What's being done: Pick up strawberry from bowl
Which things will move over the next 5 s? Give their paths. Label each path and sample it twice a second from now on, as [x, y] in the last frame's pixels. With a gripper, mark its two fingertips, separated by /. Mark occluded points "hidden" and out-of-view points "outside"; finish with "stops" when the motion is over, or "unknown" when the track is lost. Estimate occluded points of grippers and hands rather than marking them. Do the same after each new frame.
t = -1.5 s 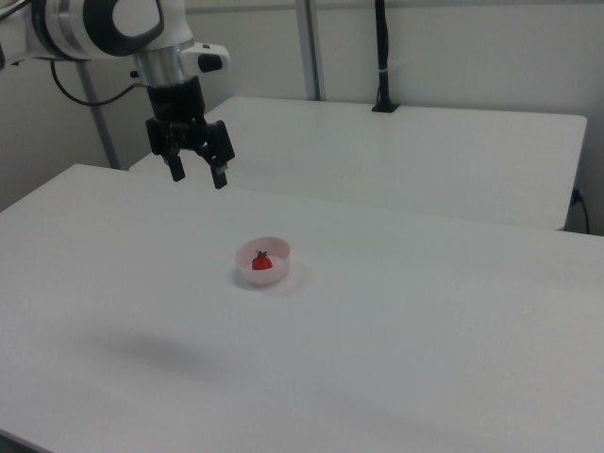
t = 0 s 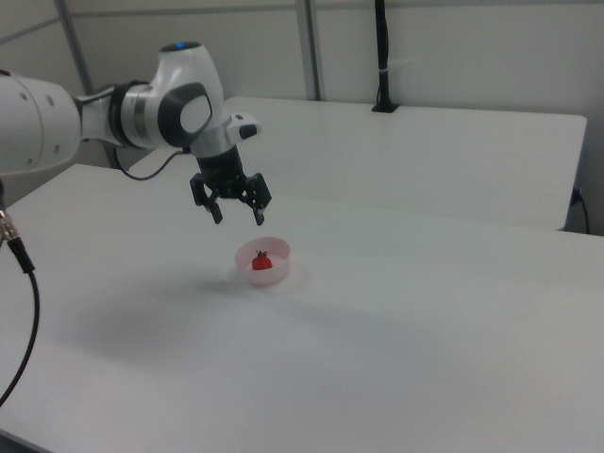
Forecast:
red strawberry: [261, 263] [261, 263] [262, 263] [263, 263] [264, 263] [264, 263] [262, 259] [259, 254] [276, 247] [310, 267] [344, 297]
gripper: [261, 224]/[222, 222] [271, 245]/[238, 247] [274, 261]/[245, 263] [273, 264]/[251, 266] [266, 250]/[248, 251] [271, 253]/[244, 254] [280, 266]/[255, 266] [276, 263]/[258, 263] [276, 241]/[257, 240] [331, 270]/[311, 268] [354, 294]/[332, 292]

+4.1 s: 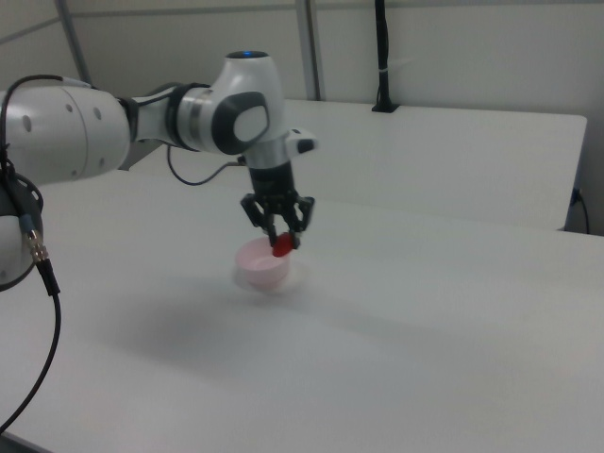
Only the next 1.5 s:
red strawberry: [283, 244] [321, 277] [351, 304] [376, 328]
gripper: [295, 247]/[275, 245] [341, 283]/[320, 282] [357, 296]/[331, 293] [364, 274]/[322, 271]

